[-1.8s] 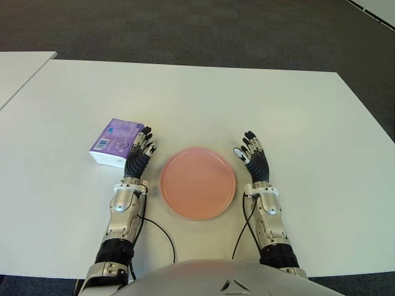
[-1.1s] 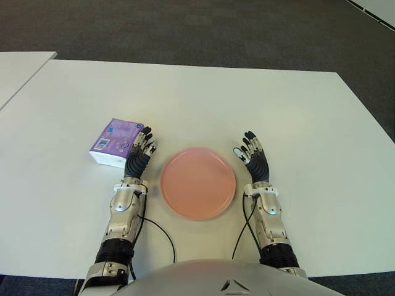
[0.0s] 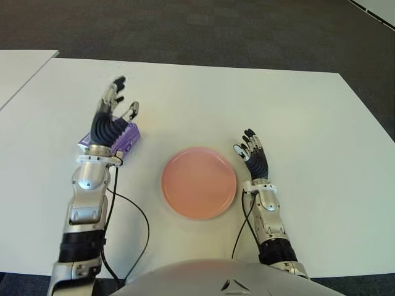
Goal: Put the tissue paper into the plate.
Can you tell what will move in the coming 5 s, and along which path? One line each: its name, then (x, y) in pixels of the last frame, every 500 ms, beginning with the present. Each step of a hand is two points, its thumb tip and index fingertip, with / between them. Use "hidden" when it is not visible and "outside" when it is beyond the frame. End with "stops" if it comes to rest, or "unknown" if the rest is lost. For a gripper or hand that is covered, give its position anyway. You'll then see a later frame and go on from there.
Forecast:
left robot hand: (136, 103)/(123, 77) (145, 104)/(116, 56) (135, 101)/(106, 43) (140, 122)/(119, 76) (144, 141)/(130, 106) (151, 146)/(134, 116) (148, 143)/(128, 115) (139, 133)/(113, 104) (127, 122)/(97, 91) (122, 123)/(90, 94) (122, 129)/(93, 103)

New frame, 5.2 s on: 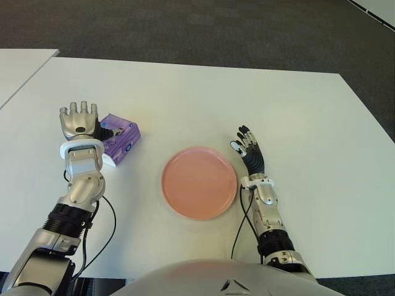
left robot hand: (123, 130)/(94, 105) (128, 133)/(101, 107) (132, 136)/(108, 109) (137, 139)/(114, 111) (132, 141)/(111, 115) (131, 143)/(108, 117) (129, 139)/(106, 114) (131, 139)/(108, 114) (134, 140)/(113, 115) (136, 141)/(115, 116) (135, 143)/(116, 116)

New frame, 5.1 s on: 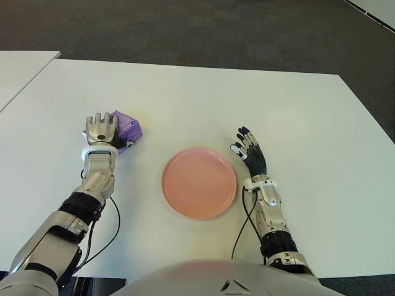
purple tissue pack: (112, 134) (112, 132) (112, 132) (114, 132) (117, 133) (120, 134) (121, 134) (113, 114) (128, 85) (174, 116) (194, 149)
left robot hand: (135, 143)/(116, 117) (135, 142)/(116, 116) (136, 141)/(116, 115) (137, 141)/(118, 115) (138, 140)/(123, 115) (140, 140)/(127, 115) (141, 139)/(128, 115) (134, 119)/(116, 92) (154, 96)/(131, 60) (196, 134)/(186, 93) (208, 169)/(213, 131)

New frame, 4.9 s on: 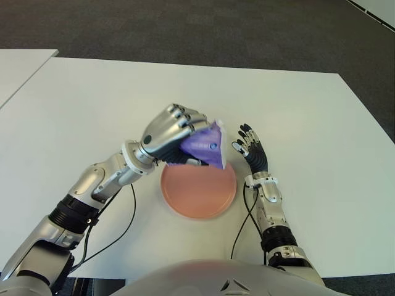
purple tissue pack: (193, 144) (196, 170) (193, 176) (192, 178) stops
left robot hand: (209, 164)/(211, 125) (207, 187)/(220, 154) (203, 195)/(217, 164) (201, 198)/(216, 168) (201, 198)/(217, 165) (201, 199)/(219, 160) (199, 194)/(217, 151) (188, 170)/(202, 124) (162, 140)/(176, 95) (80, 84)/(107, 56) (92, 90)/(98, 70)

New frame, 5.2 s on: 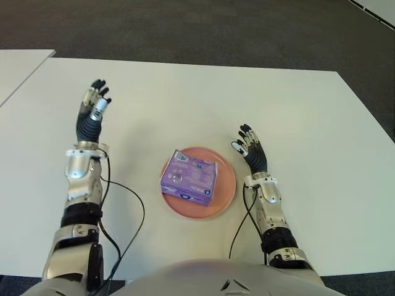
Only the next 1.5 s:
left robot hand: (106, 99)/(100, 80) (143, 129)/(132, 115) (149, 132)/(138, 118) (155, 135)/(144, 120)

